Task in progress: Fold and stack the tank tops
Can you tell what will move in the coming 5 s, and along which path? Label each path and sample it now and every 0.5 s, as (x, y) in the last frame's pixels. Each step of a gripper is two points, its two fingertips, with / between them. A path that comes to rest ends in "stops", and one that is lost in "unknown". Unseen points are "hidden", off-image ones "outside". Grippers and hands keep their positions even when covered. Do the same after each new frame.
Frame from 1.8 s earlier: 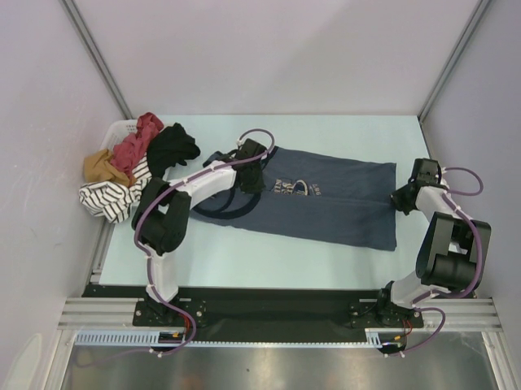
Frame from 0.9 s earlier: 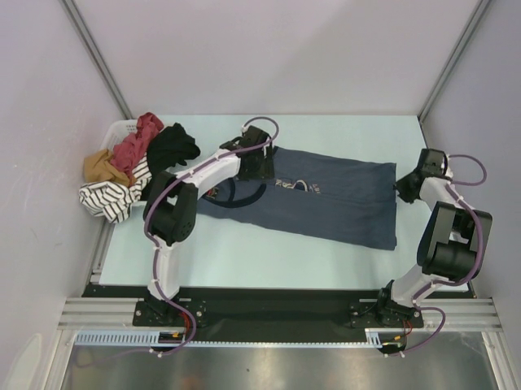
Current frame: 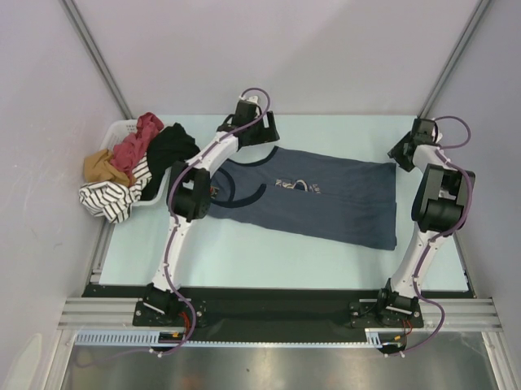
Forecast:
blue-grey tank top: (304, 197) (304, 197) (304, 197) (304, 196) (304, 195) (303, 197) (301, 204) (301, 206) stops
robot's left gripper: (259, 142)/(279, 138) (269, 147)/(286, 143) (273, 147)/(283, 144) (277, 145)/(277, 145) (275, 143)/(275, 143) (270, 143)/(270, 143) (264, 162)/(264, 162) (262, 170)/(262, 170) (259, 180)/(259, 180) (254, 196)/(254, 196) (251, 200)/(252, 199)
robot's right gripper: (393, 157)/(401, 165) (393, 165)/(394, 166) (394, 166)/(394, 166) (394, 166)/(394, 166) (398, 162)/(398, 162) (399, 177)/(399, 177) (402, 190)/(402, 190) (405, 199)/(405, 199) (398, 217)/(398, 217) (394, 227)/(394, 227) (395, 229)/(396, 231)

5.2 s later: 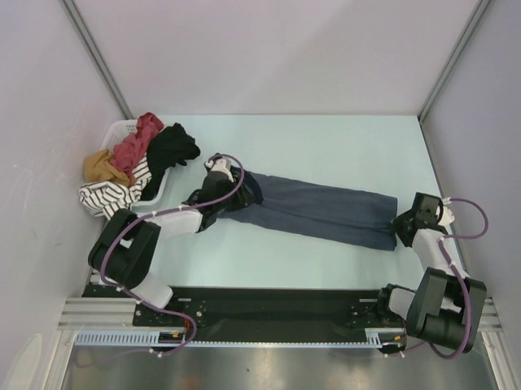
blue-grey tank top: (303, 209) (303, 209) (303, 207) (290, 207) (284, 214) (286, 217) (286, 217) (286, 217) (286, 203) (287, 196) (287, 196)
robot's left gripper: (245, 199)/(253, 197) (212, 206)/(228, 196) (214, 207)/(227, 196) (240, 161)/(249, 153) (285, 150)/(298, 141) (234, 133)/(253, 121) (234, 199)/(250, 192) (251, 187)/(261, 183) (265, 167)/(270, 164) (251, 178)/(267, 171) (239, 235)/(258, 233)
robot's right gripper: (395, 224)/(402, 235) (390, 205)/(403, 221) (388, 213)/(398, 225) (353, 233)/(365, 242) (273, 269)/(298, 275) (307, 211)/(327, 216) (307, 179)/(320, 184) (295, 170)/(304, 176) (295, 156)/(298, 158) (303, 153)/(317, 164) (314, 217)/(328, 221)

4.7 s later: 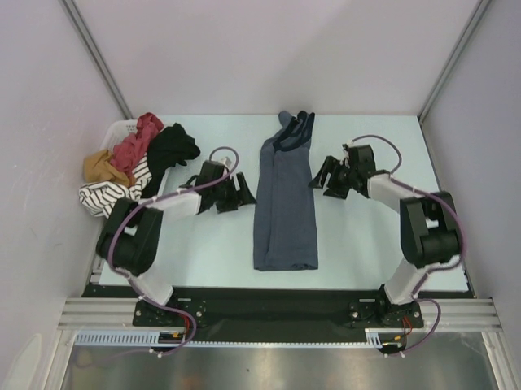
blue-grey tank top: (287, 196) (287, 196) (287, 196) (286, 199) (285, 207) (287, 197) (288, 182) (287, 177) stops
robot's left gripper: (238, 208)/(256, 202) (240, 256)/(258, 255) (253, 263)/(264, 262) (259, 268)/(259, 268) (251, 286)/(251, 286) (259, 265)/(259, 265) (263, 209)/(263, 209) (257, 188)/(257, 188) (253, 188)/(261, 185) (244, 213)/(262, 209) (253, 224)/(265, 222)
robot's right gripper: (310, 185)/(324, 192) (312, 246)/(328, 249) (308, 262)/(318, 265) (311, 269)/(311, 269) (315, 285)/(315, 285) (314, 248)/(314, 248) (314, 197)/(314, 197) (311, 183)/(311, 183) (308, 180)/(320, 183) (311, 207)/(327, 212) (310, 221)/(318, 223)

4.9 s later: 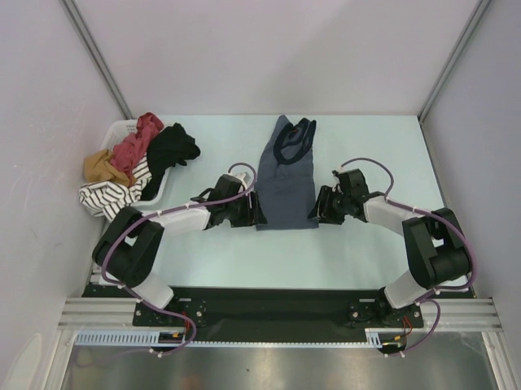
blue-grey tank top: (288, 176) (288, 178) (291, 198) (293, 213) (293, 216) (293, 216) (293, 216) (293, 215) (294, 211) stops
robot's left gripper: (253, 223)/(266, 222) (261, 228)/(263, 227) (257, 246)/(257, 246) (251, 268)/(259, 268) (247, 230)/(262, 231) (255, 226)/(266, 226) (263, 224)/(263, 224) (262, 215)/(262, 215) (266, 202)/(266, 202) (266, 206)/(270, 206) (260, 215)/(269, 216)
robot's right gripper: (309, 217)/(319, 220) (315, 228)/(315, 228) (315, 248)/(315, 248) (320, 275)/(330, 277) (318, 242)/(328, 244) (313, 224)/(322, 226) (316, 223)/(316, 223) (317, 217)/(317, 217) (321, 209)/(321, 209) (319, 210)/(327, 211) (317, 223)/(320, 223)

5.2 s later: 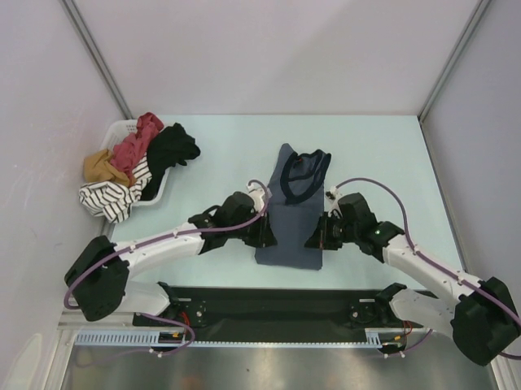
blue-grey tank top: (294, 210) (295, 211) (294, 211) (294, 211) (294, 211) (294, 211) (293, 213) (294, 215) (292, 219) stops
robot's left gripper: (274, 241)/(276, 242) (266, 267)/(266, 267) (253, 257)/(256, 258) (267, 246)/(270, 247) (258, 259)/(262, 259) (249, 261)/(261, 262) (263, 263)/(263, 263) (263, 269)/(263, 269) (260, 273)/(260, 273) (258, 277)/(258, 277) (258, 277)/(258, 277)
robot's right gripper: (305, 245)/(305, 245) (308, 272)/(308, 272) (317, 262)/(320, 263) (306, 256)/(306, 256) (321, 264)/(321, 264) (317, 264)/(327, 267) (320, 269)/(320, 269) (322, 271)/(322, 271) (319, 276)/(333, 279) (310, 281)/(323, 284) (318, 275)/(326, 277)

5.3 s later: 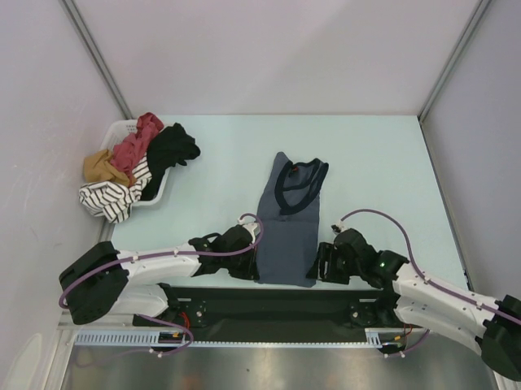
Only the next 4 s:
blue-grey tank top: (290, 222) (290, 223) (291, 213) (293, 204) (295, 194) (295, 192) stops
robot's left gripper: (258, 277)/(258, 277) (258, 277)/(258, 277) (262, 270)/(262, 270) (270, 213)/(270, 213) (273, 181)/(273, 181) (275, 161)/(277, 161) (256, 154)/(270, 148) (294, 165)/(294, 165) (277, 167)/(277, 167)
robot's right gripper: (307, 277)/(322, 279) (311, 283)/(311, 283) (317, 279)/(317, 279) (326, 217)/(326, 217) (325, 182)/(325, 182) (324, 161)/(325, 161) (320, 157)/(332, 163) (306, 165)/(306, 165) (313, 172)/(313, 173)

